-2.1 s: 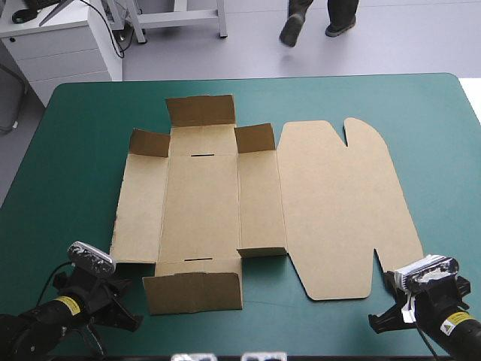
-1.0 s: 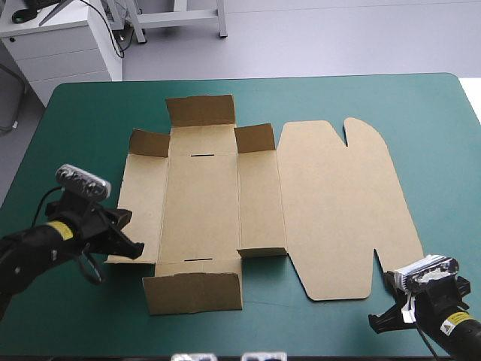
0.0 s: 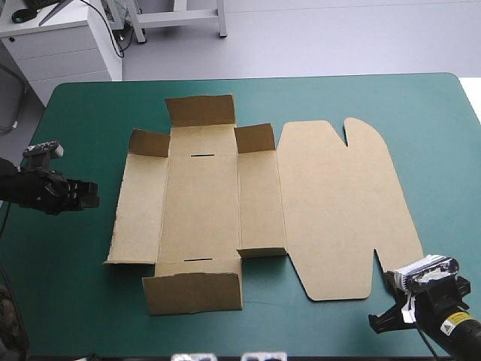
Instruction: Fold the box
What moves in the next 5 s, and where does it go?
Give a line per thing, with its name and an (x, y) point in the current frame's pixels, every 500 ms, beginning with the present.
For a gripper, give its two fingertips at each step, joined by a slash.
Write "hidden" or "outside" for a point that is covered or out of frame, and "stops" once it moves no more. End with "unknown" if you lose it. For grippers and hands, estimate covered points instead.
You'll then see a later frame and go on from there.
brown cardboard box: (265, 208) (265, 208) (265, 208) (278, 206) (292, 204) (315, 191) (268, 219) (274, 221) (274, 230) (265, 238) (264, 238)
left gripper: (98, 201)/(90, 203) (129, 212)/(103, 221) (155, 221)/(132, 232) (167, 209)/(152, 216) (179, 197)/(172, 199) (198, 149)/(193, 146) (214, 136)/(211, 131) (229, 134)/(227, 128) (232, 146)/(231, 140) (229, 158)/(228, 152) (227, 160)/(226, 153)
right gripper: (384, 278)/(387, 273) (384, 278)/(387, 273) (384, 278)/(387, 273) (384, 278)/(387, 273) (384, 278)/(387, 273) (384, 276)/(387, 272) (385, 272)/(388, 268) (385, 272)/(388, 268) (384, 273)/(387, 268) (379, 272)/(382, 267) (383, 233)/(386, 228)

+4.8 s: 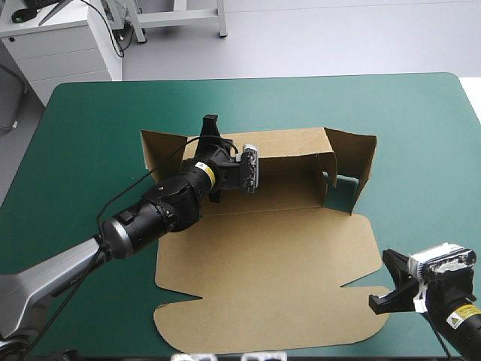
right gripper: (383, 256)/(386, 251) (382, 183)/(385, 178) (337, 114)/(340, 111) (343, 132)/(347, 130) (349, 139)/(352, 138) (344, 145)/(347, 143) (341, 154)/(345, 152) (345, 162)/(348, 159) (347, 172)/(350, 170) (350, 183)/(353, 180) (352, 175)/(355, 171)

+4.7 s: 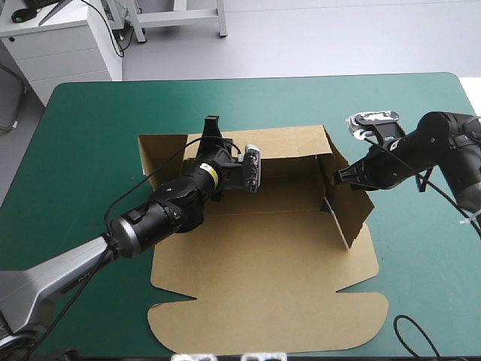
left gripper: (228, 159)/(227, 153) (227, 159)/(226, 153) (227, 159)/(226, 153) (226, 159)/(226, 153) (225, 159)/(224, 153) (224, 161)/(223, 154) (223, 164)/(223, 157) (223, 164)/(223, 158) (224, 167)/(225, 160) (225, 168)/(225, 161) (223, 174)/(225, 154)
right gripper: (351, 188)/(354, 185) (352, 163)/(355, 160) (350, 137)/(353, 134) (342, 138)/(345, 135) (331, 164)/(335, 159) (326, 189)/(330, 176) (320, 197)/(327, 186) (309, 196)/(326, 191) (303, 191)/(328, 190) (314, 183)/(328, 186) (316, 182)/(326, 184)

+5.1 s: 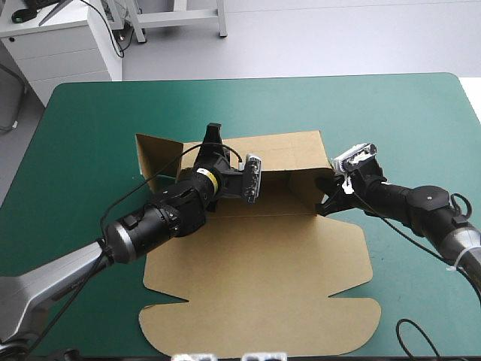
brown cardboard box: (251, 244) (263, 244) (272, 244) (277, 245) (281, 247) (283, 247) (286, 247) (286, 233) stops
left gripper: (223, 175)/(225, 153) (216, 194)/(218, 149) (221, 207)/(226, 155) (202, 198)/(207, 162) (145, 178)/(139, 153) (123, 172)/(114, 153) (101, 166)/(89, 153) (99, 165)/(88, 153) (99, 165)/(88, 153) stops
right gripper: (316, 182)/(326, 184) (321, 173)/(330, 175) (326, 168)/(334, 170) (330, 169)/(337, 171) (333, 169)/(341, 170) (335, 162)/(343, 162) (337, 155)/(345, 154) (328, 143)/(336, 141) (321, 141)/(351, 138) (319, 154)/(348, 150) (317, 169)/(345, 163)

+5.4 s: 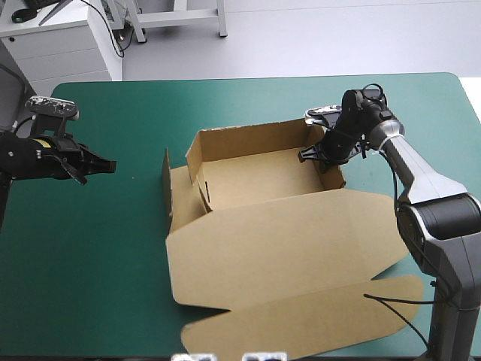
brown cardboard box: (286, 241) (306, 214) (315, 189) (317, 184) (315, 186) (313, 187) (308, 187) (304, 183) (299, 179) (293, 178) (287, 186)
left gripper: (103, 165)/(93, 154) (103, 165)/(94, 154) (128, 159)/(121, 151) (168, 151)/(167, 146) (196, 142)/(192, 137) (216, 135)/(208, 128) (222, 131)/(209, 120) (225, 126)/(210, 117) (228, 121)/(211, 115) (228, 118)/(211, 113) (221, 121)/(210, 117)
right gripper: (322, 171)/(331, 168) (355, 145)/(364, 143) (382, 126)/(391, 124) (395, 123)/(404, 120) (391, 122)/(400, 120) (387, 122)/(396, 120) (384, 122)/(393, 119) (379, 121)/(388, 119) (374, 120)/(383, 118) (369, 121)/(378, 119) (361, 129)/(370, 128)

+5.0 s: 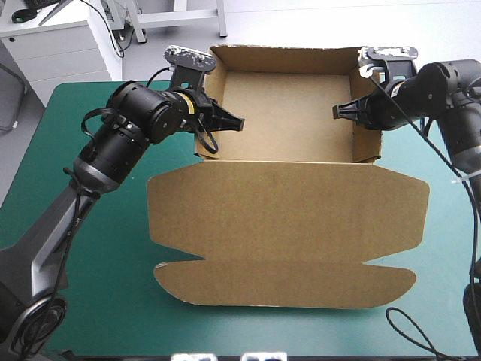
brown cardboard box: (287, 184) (283, 201) (280, 218) (280, 230) (286, 234) (286, 234) (286, 234) (286, 234) (293, 230) (315, 216) (369, 211)
left gripper: (221, 120)/(210, 115) (220, 137)/(210, 133) (219, 153)/(211, 150) (220, 169)/(208, 163) (220, 170)/(199, 158) (195, 157)/(178, 148) (149, 192)/(137, 182) (129, 254)/(114, 244) (127, 269)/(113, 259) (129, 265)/(114, 255) (129, 262)/(113, 251)
right gripper: (362, 127)/(371, 126) (351, 142)/(360, 141) (340, 157)/(348, 156) (328, 166)/(345, 165) (320, 161)/(355, 158) (324, 149)/(361, 145) (325, 148)/(362, 144) (324, 156)/(357, 152) (333, 166)/(357, 163) (363, 161)/(376, 160) (423, 161)/(432, 160)

